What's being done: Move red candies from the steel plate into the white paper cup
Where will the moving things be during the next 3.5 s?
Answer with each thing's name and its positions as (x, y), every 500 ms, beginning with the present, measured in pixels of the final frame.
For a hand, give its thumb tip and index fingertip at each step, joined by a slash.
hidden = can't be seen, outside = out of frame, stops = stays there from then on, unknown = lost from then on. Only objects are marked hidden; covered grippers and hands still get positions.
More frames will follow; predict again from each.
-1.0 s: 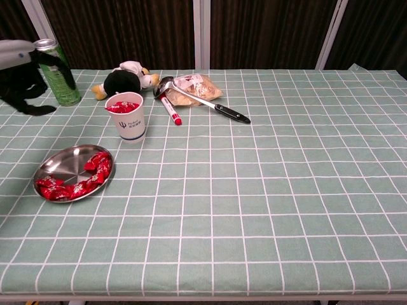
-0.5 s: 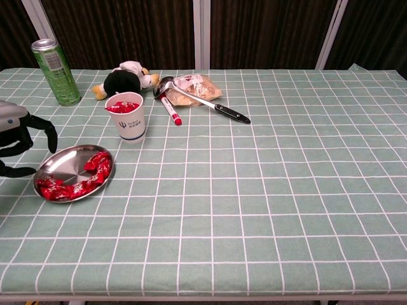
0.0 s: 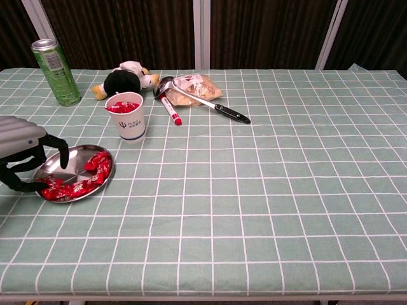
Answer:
red wrapped candy: (50, 182) (52, 180) (51, 181) (56, 164) (100, 90) (125, 91) (130, 96) (130, 99)
five-fingered robot hand: (48, 186)/(64, 168) (54, 184)/(71, 168) (52, 186)/(62, 174) (55, 171)/(62, 160) (100, 97)/(106, 84) (126, 96)/(133, 87) (124, 96)/(137, 91) (74, 83)/(90, 70)

